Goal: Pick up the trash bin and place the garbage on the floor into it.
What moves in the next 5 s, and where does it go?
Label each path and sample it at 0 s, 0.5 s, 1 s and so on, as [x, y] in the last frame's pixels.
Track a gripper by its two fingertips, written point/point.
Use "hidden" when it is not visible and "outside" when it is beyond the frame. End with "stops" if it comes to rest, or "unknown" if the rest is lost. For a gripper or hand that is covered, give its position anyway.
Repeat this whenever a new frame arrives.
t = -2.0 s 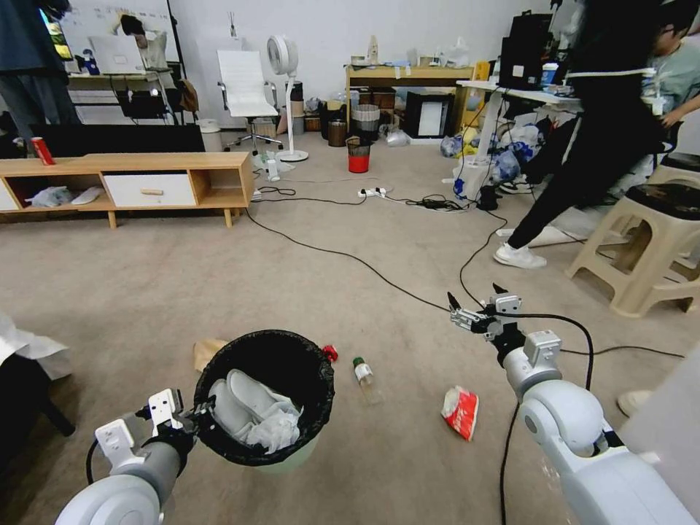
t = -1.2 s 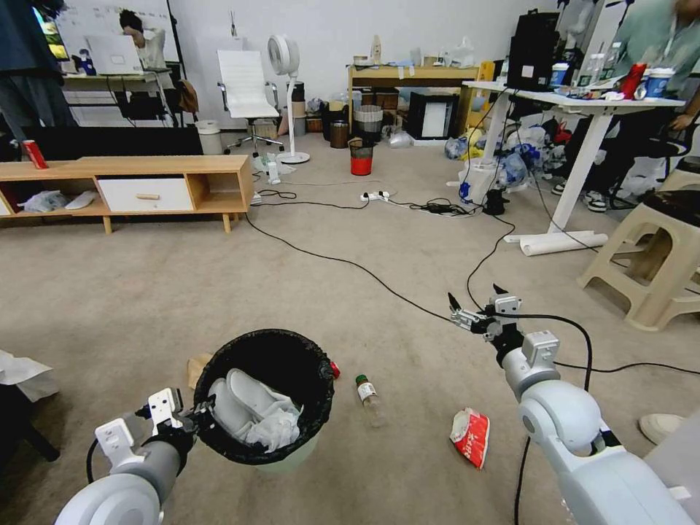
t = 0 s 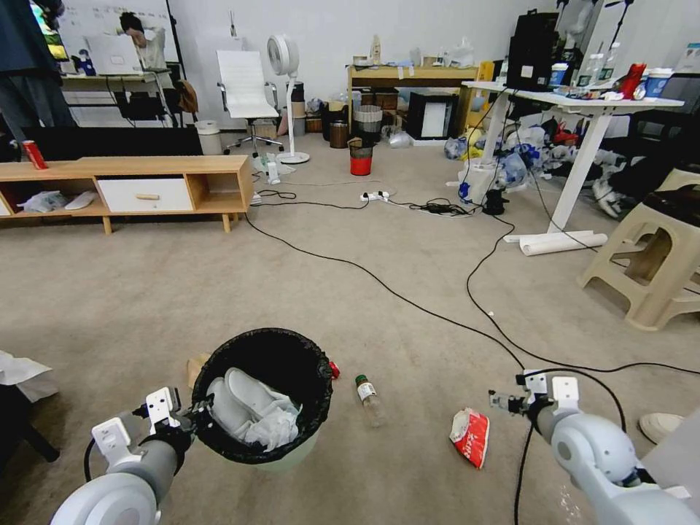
crushed red and white paper cup: [470, 437] [470, 437] [470, 437] [470, 437] [470, 437] [470, 437] [472, 437] [470, 432] [465, 416] [459, 355] [388, 324]
robot's right gripper: [535, 394]/[490, 392] [500, 411]/[460, 408] [482, 414]/[446, 408] [485, 419]/[449, 413] [488, 423]/[452, 417] [494, 433]/[457, 426] [481, 431]/[461, 428] [469, 425]/[469, 425] [470, 414]/[469, 414] [472, 351]/[472, 351] [398, 289]/[397, 289]

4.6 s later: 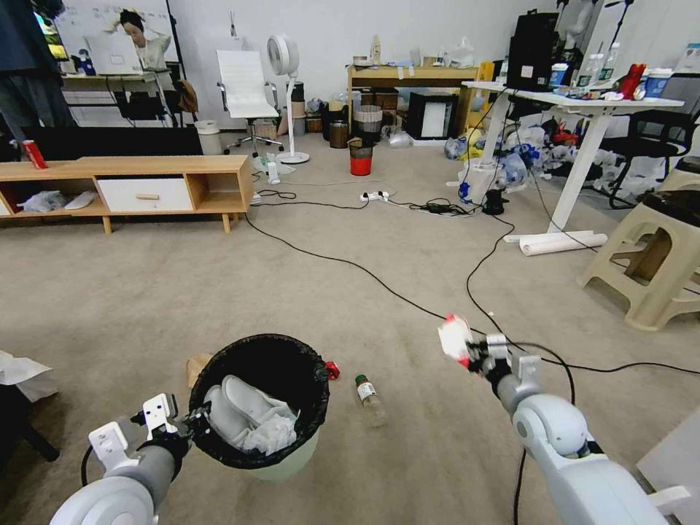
trash bin with black liner: [259, 406] [258, 407] [256, 408] [255, 407] [256, 405] [258, 403] [260, 402] [261, 401] [250, 395] [234, 390] [234, 392]
crushed red and white paper cup: [457, 341] [371, 319] [285, 297] [256, 334] [268, 368] [279, 375] [274, 415] [273, 425] [263, 420] [248, 415] [248, 417]
robot's left gripper: [207, 406]/[208, 405] [205, 411]/[207, 410] [202, 409]/[204, 408] [202, 409]/[204, 408] [204, 406]/[205, 405] [206, 404]/[207, 403] [208, 402]/[209, 401] [209, 402]/[210, 402] [194, 395]/[195, 394] [178, 392]/[180, 392] [180, 395]/[181, 394]
robot's right gripper: [469, 344]/[469, 344] [371, 288]/[371, 288] [298, 296]/[298, 297] [274, 340]/[274, 341] [290, 375]/[290, 375] [299, 377]/[299, 377] [310, 370]/[299, 385] [321, 354]/[293, 392] [403, 287]/[364, 307] [464, 305]/[423, 314] [470, 344]/[430, 354]

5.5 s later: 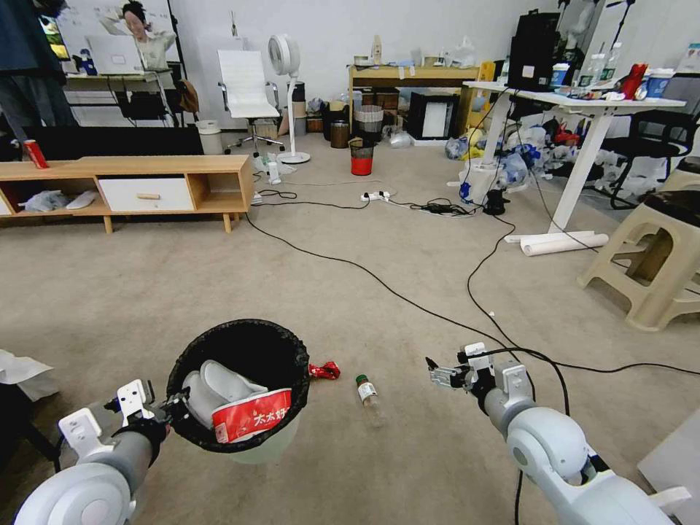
trash bin with black liner: [238, 389] [240, 384] [242, 384] [245, 382] stops
clear bottle with green cap: [371, 401] [386, 402] [400, 404] [404, 405] [413, 407] [424, 409] [426, 410] [439, 413] [447, 416] [446, 416] [453, 437]

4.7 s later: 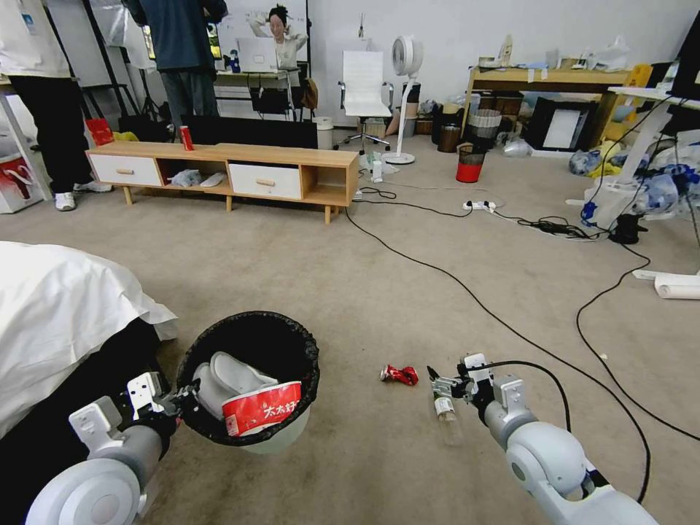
clear bottle with green cap: [446, 417] [457, 451] stops
robot's right gripper: [470, 358]/[429, 369] [468, 355]/[428, 366] [473, 362]/[432, 373] [491, 433]/[452, 442] [469, 444]/[433, 453] [442, 435]/[407, 443] [471, 431]/[436, 437] [476, 430]/[440, 434] [467, 441]/[433, 446] [471, 454]/[437, 457] [462, 448]/[438, 452]

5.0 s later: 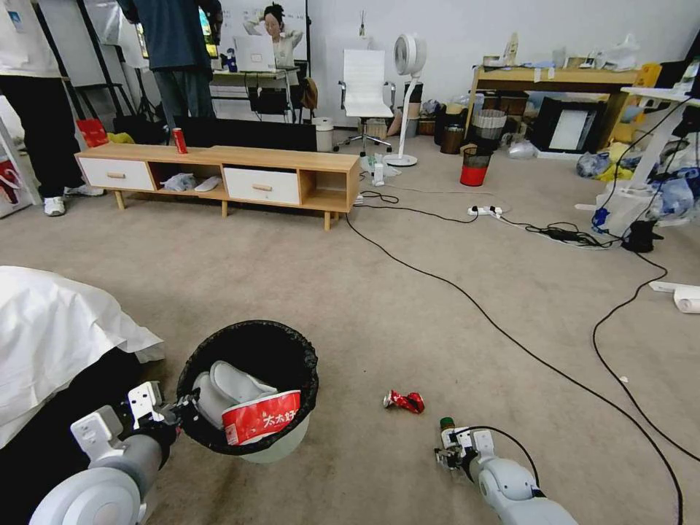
trash bin with black liner: [247, 390] [247, 390] [247, 394] [251, 397] [253, 400] [253, 400] [254, 401] [253, 401] [252, 403] [249, 400] [224, 389]
crushed red and white paper cup: [261, 418] [261, 418] [260, 421] [263, 424] [265, 426] [265, 427] [266, 427] [266, 428] [258, 433] [257, 431] [233, 419]
clear bottle with green cap: [456, 451] [455, 440] [450, 394] [380, 333] [325, 303] [294, 320] [262, 337] [273, 349] [276, 405] [275, 403] [250, 390]
robot's left gripper: [195, 393]/[197, 392] [195, 392]/[197, 391] [194, 396]/[195, 395] [200, 398]/[202, 397] [201, 397]/[203, 396] [202, 398]/[204, 397] [202, 398]/[204, 397] [201, 398]/[203, 398] [199, 399]/[201, 398] [198, 398]/[200, 398] [170, 390]/[172, 389]
robot's right gripper: [462, 448]/[438, 452] [459, 431]/[448, 433] [449, 381]/[439, 382] [388, 307]/[376, 311] [297, 288]/[286, 298] [241, 305]/[230, 317] [248, 336]/[238, 347] [271, 345]/[260, 358] [285, 338]/[256, 370] [291, 322]/[258, 356] [375, 237]/[337, 260]

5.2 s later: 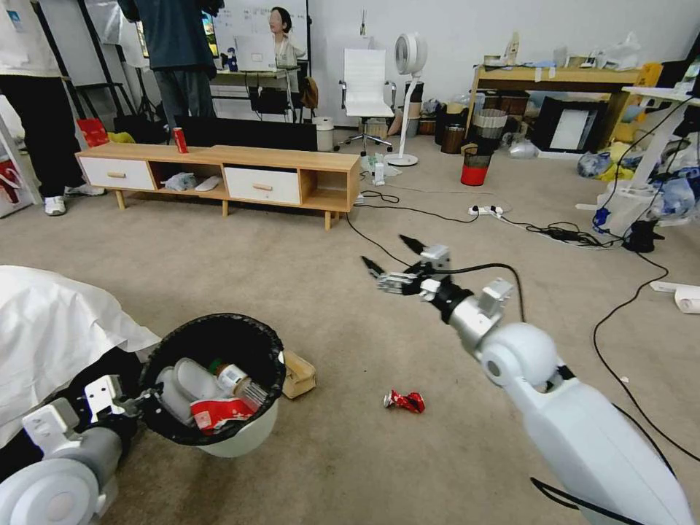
robot's right gripper: [406, 239]/[368, 259] [446, 284]/[408, 297] [458, 340]/[421, 353] [459, 338]/[422, 350] [457, 340]/[420, 353] [456, 339]/[418, 351] stops

